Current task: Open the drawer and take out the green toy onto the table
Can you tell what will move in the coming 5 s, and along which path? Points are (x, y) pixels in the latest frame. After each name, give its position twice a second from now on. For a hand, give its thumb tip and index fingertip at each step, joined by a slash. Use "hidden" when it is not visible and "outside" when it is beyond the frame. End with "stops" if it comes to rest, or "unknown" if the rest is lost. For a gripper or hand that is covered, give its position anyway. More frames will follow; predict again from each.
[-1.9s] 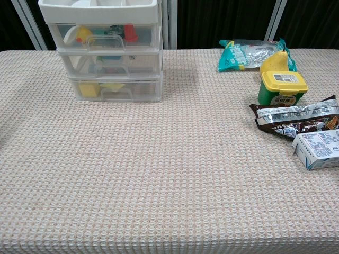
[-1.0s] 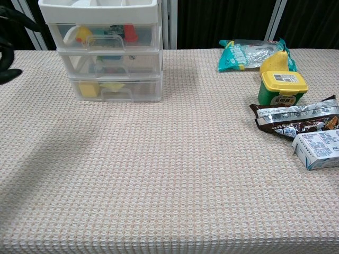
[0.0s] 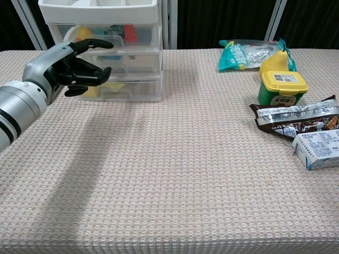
clear plastic drawer: (105, 36) (107, 35) (108, 35) (107, 37) (106, 39) (105, 39) (105, 39) (105, 39) (103, 44) (100, 54) (99, 55)
green toy car: (115, 32) (117, 31) (118, 31) (118, 33) (117, 34) (117, 34) (117, 34) (117, 34) (114, 40) (112, 50) (111, 52)
yellow rubber duck: (84, 35) (87, 34) (88, 34) (87, 37) (85, 40) (85, 41) (85, 41) (85, 41) (79, 46) (73, 56) (73, 60)
small red cup: (130, 33) (132, 32) (133, 32) (133, 34) (132, 37) (131, 37) (131, 37) (131, 37) (129, 43) (129, 54) (128, 55)
left robot hand: (110, 69)/(112, 46) (118, 63)/(120, 44) (121, 59)/(125, 44) (117, 60)/(123, 48) (107, 71)/(114, 53) (71, 56)/(84, 35) (76, 45)/(90, 25) (81, 50)/(94, 30) (78, 52)/(90, 42) (71, 68)/(86, 56) (45, 64)/(68, 19)

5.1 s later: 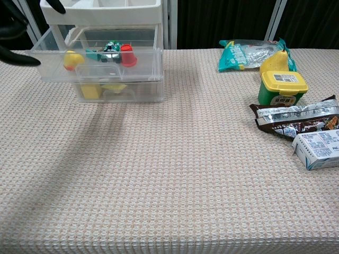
green toy car: (111, 52) (111, 52) (111, 52) (111, 52) (111, 52) (114, 50) (110, 51) (94, 36) (93, 62) (131, 144) (146, 167)
left robot hand: (40, 63)/(64, 12) (73, 20)/(95, 0) (91, 47)/(117, 25) (98, 55)/(126, 35) (99, 58)/(127, 42) (103, 55)/(122, 45) (102, 55)/(117, 46) (83, 42)/(101, 29) (80, 70)/(101, 52) (115, 144)/(139, 129) (111, 142)/(158, 105)

